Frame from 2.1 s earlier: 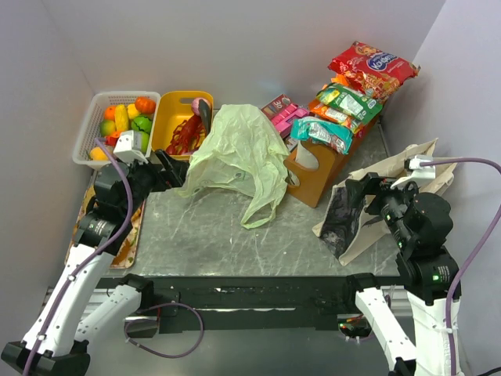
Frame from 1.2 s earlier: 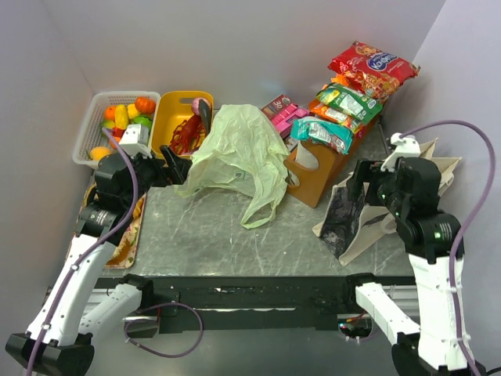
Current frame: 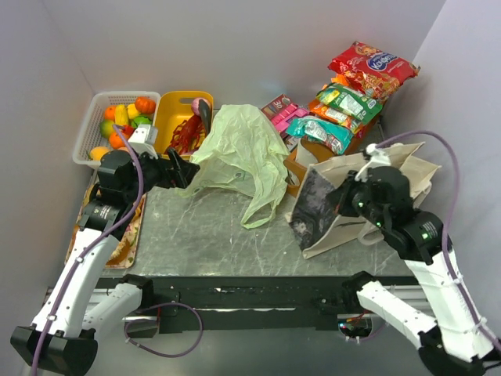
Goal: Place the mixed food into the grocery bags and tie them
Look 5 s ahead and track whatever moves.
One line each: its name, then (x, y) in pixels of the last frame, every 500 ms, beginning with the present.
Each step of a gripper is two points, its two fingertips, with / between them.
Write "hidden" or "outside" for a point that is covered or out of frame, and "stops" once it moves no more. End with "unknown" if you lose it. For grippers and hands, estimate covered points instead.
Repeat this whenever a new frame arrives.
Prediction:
beige canvas tote bag: (359, 198) (324, 208) (290, 217) (284, 219) (281, 218) (262, 212) (260, 211) stops
teal snack bag: (320, 133) (320, 133) (320, 133) (320, 133) (320, 133) (320, 133) (321, 132) (322, 131) (316, 138) (292, 160) (247, 196)
robot's left gripper: (175, 162)/(198, 166) (194, 166)/(211, 173) (214, 164)/(229, 173) (230, 173)/(243, 182) (239, 182)/(239, 182) (218, 174)/(218, 174) (208, 172)/(208, 172) stops
robot's right gripper: (327, 195)/(327, 195) (274, 208)/(274, 208) (233, 212)/(233, 212) (229, 213)/(229, 213) (225, 210)/(249, 197) (279, 137)/(309, 129) (287, 141)/(316, 126) (297, 135)/(318, 123) (310, 130)/(317, 126) (286, 143)/(290, 139) (247, 201)/(259, 180)

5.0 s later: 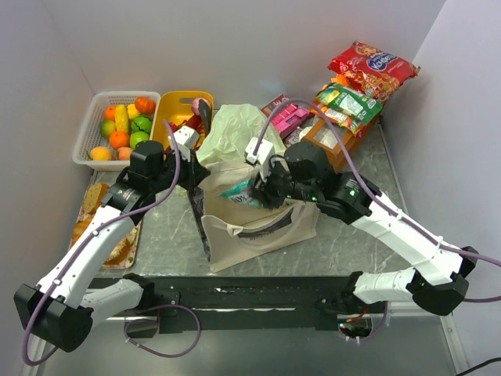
teal snack bag: (247, 194) (249, 217) stops
green snack bag: (350, 103) (350, 103) (350, 103) (351, 102) (352, 101) hidden (258, 165) (254, 217) (254, 224) stops
robot's right gripper: (248, 196)/(255, 183) (296, 142)/(326, 128) (315, 109)/(340, 96) (319, 100)/(341, 87) (329, 96)/(334, 93) (305, 90)/(305, 90) (270, 151)/(270, 151) (255, 181)/(275, 156) (323, 116)/(355, 105) (323, 117)/(349, 104) (341, 108)/(341, 108)

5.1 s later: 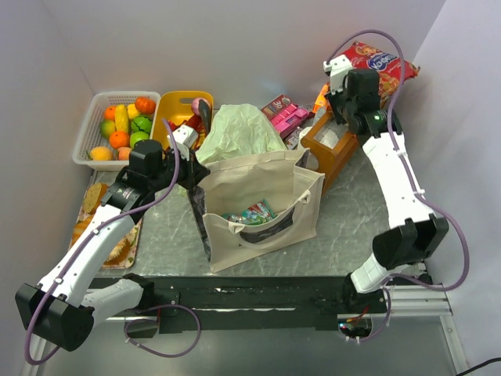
orange snack bag: (344, 107) (261, 152) (249, 209) (250, 217) (250, 216) (250, 215) (250, 215) (250, 215) (250, 217) (251, 219) (252, 221)
large red snack bag: (373, 70) (373, 70) (373, 70) (373, 70) (373, 70) (374, 70) (371, 72) (333, 81) (272, 140) (256, 178) (252, 203)
robot's right gripper: (339, 108)/(339, 108) (280, 152)/(280, 152) (260, 180)/(279, 157) (322, 77)/(355, 66) (340, 88)/(367, 74) (352, 86)/(378, 71) (365, 78)/(369, 76) (353, 73)/(353, 73) (295, 118)/(295, 118) (269, 171)/(269, 171) (268, 191)/(268, 191)

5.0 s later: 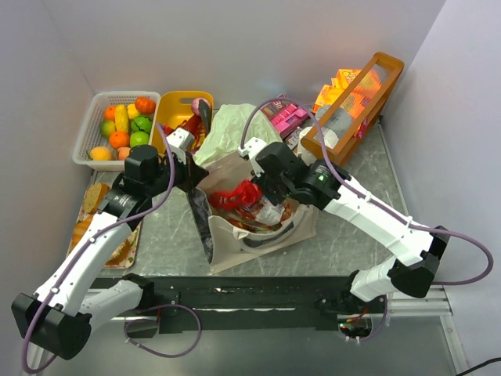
beige canvas tote bag: (255, 207) (255, 206) (256, 205) (256, 205) (256, 205) (257, 205) (258, 204) (259, 204) (266, 203) (293, 206) (341, 215)
green snack bag: hidden (260, 230) (258, 229) (258, 229) (258, 229) (259, 229) (260, 230) (260, 230) (263, 230) (287, 235) (337, 247)
orange snack bag: (252, 221) (254, 223) (254, 222) (254, 222) (254, 222) (254, 222) (254, 222) (254, 222) (257, 222) (281, 226) (332, 237)
large red snack bag: (252, 203) (267, 206) (270, 204) (270, 204) (270, 204) (270, 204) (270, 204) (270, 204) (277, 205) (304, 209) (351, 215)
robot's left gripper: (207, 171)/(207, 171) (208, 171)/(208, 171) (210, 169)/(211, 169) (174, 152)/(201, 154) (187, 191)/(207, 185) (204, 193)/(217, 186) (217, 201)/(232, 194) (227, 200)/(229, 199) (215, 174)/(215, 174) (248, 205)/(248, 205) (315, 222)/(315, 222)
robot's right gripper: (269, 190)/(269, 190) (264, 194)/(287, 171) (285, 180)/(311, 162) (285, 181)/(303, 168) (285, 182)/(303, 170) (287, 181)/(305, 170) (289, 182)/(304, 173) (296, 178)/(299, 176) (316, 174)/(316, 174) (351, 182)/(351, 182) (414, 179)/(414, 179)

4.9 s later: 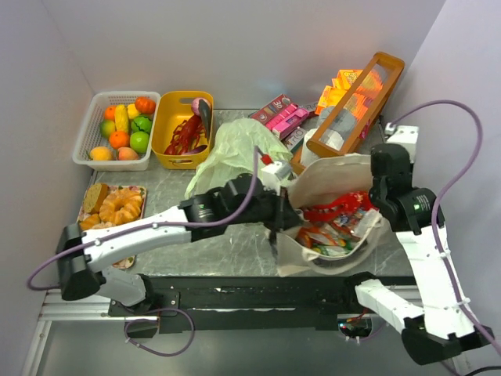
beige canvas tote bag: (333, 214) (365, 217) (379, 214) (383, 214) stops
light green plastic bag: (243, 167) (242, 171) (242, 171) (242, 171) (242, 171) (242, 171) (240, 173) (238, 181) (238, 189) (239, 206) (240, 219)
green snack bag: (330, 246) (360, 249) hidden hidden hidden hidden hidden hidden hidden hidden hidden
orange snack bag: (324, 237) (356, 238) hidden hidden hidden hidden hidden hidden hidden hidden hidden
large red snack bag: (342, 214) (378, 219) (382, 218) (382, 218) (389, 217) stops
robot's left gripper: (303, 222)/(303, 222) (340, 217)/(340, 217) (304, 201)/(326, 218) (185, 167)/(211, 163) (171, 196)/(194, 187) (189, 179)/(189, 179) (187, 188)/(187, 188) (178, 189)/(178, 189) (160, 179)/(160, 179) (159, 167)/(186, 165) (115, 167)/(141, 155)
robot's right gripper: (400, 177)/(400, 177) (443, 185)/(443, 185) (427, 145)/(464, 164) (294, 137)/(329, 130) (260, 168)/(290, 155) (237, 189)/(264, 173) (226, 187)/(250, 173) (263, 154)/(266, 153) (268, 164)/(268, 164) (264, 208)/(264, 208) (259, 204)/(259, 204)

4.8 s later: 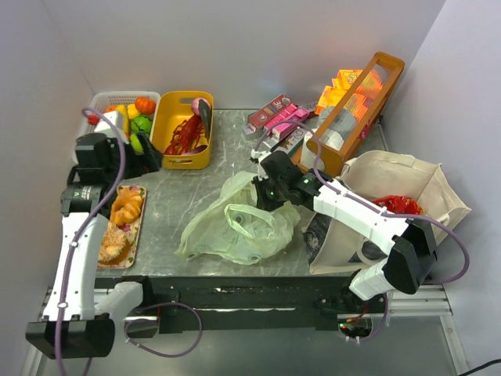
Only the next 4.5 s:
light green plastic bag: (240, 222) (238, 214) (235, 213) (233, 213) (234, 212) (241, 214) (249, 213) (260, 214) (265, 213) (266, 211)
golden ring-shaped bread: (122, 207) (122, 207) (122, 207) (123, 208) (126, 205) (158, 167) (231, 190) (233, 214) (237, 237) (231, 242)
robot's left gripper: (134, 160)/(162, 154) (115, 188)/(139, 174) (124, 199)/(142, 191) (127, 202)/(139, 198) (136, 196)/(137, 196) (170, 163)/(170, 163) (235, 194)/(235, 194) (241, 221)/(241, 221) (242, 240)/(242, 240) (234, 251)/(234, 251)
robot's right gripper: (259, 207)/(259, 207) (259, 201)/(259, 201) (255, 198)/(255, 198) (255, 199)/(255, 199) (257, 198)/(257, 198) (262, 199)/(262, 199) (266, 197)/(266, 197) (268, 196)/(268, 196) stops

